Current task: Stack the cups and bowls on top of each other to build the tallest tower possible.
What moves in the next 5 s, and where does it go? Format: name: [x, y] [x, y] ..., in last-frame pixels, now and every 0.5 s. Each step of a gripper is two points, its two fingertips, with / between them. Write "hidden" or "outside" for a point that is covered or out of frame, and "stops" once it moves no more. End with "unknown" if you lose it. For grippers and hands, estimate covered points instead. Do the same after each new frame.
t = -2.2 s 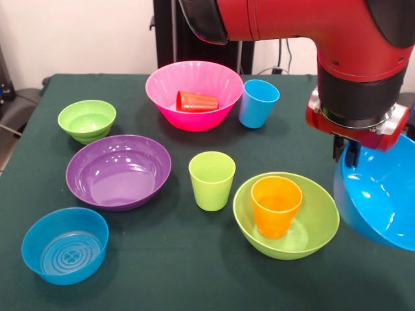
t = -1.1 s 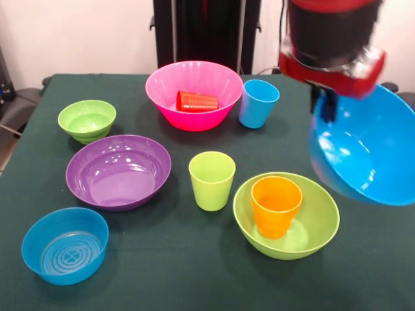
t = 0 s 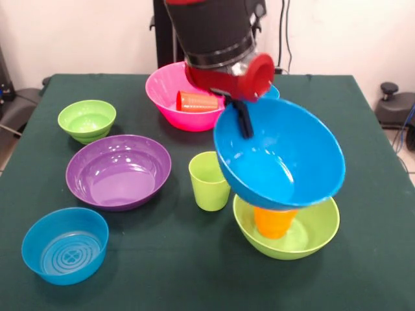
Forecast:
large blue bowl: [279, 154] [327, 171] [353, 166] [366, 158] [360, 146] [361, 134] [358, 132] [344, 130] [329, 129] [310, 132] [290, 139]
gripper: [245, 138]/[245, 138] [286, 158]/[286, 158] [309, 154]/[309, 154] [319, 147]/[319, 147] [314, 135]/[314, 135] [316, 124]/[316, 124] [310, 123]/[310, 123] [297, 121]/[297, 121] [283, 120]/[283, 120] [266, 122]/[266, 122] [247, 130]/[247, 130]

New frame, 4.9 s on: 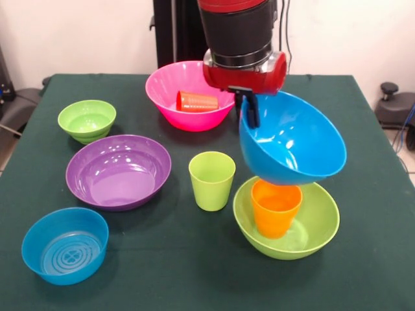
large blue bowl: [292, 137] [282, 147] [286, 153] [289, 150] [285, 146] [297, 144] [308, 144] [311, 154] [294, 169] [293, 179] [298, 170]
large orange cup: [276, 207] [276, 207] [276, 207] [276, 207] [280, 203] [283, 200] [285, 198] [280, 203] [273, 220] [275, 232] [290, 222]
large green bowl: [286, 216] [286, 216] [286, 216] [286, 216] [286, 216] [286, 216] [286, 216] [286, 216] [290, 230] [296, 242] [295, 238]
gripper: [253, 126]/[253, 126] [240, 135]/[240, 135] [244, 141]/[244, 141] [251, 138]/[251, 138] [251, 137]/[251, 137] [260, 136]/[260, 136] [271, 136]/[271, 136] [280, 142]/[280, 142] [261, 168]/[261, 168] [255, 182]/[255, 182] [269, 189]/[256, 187]

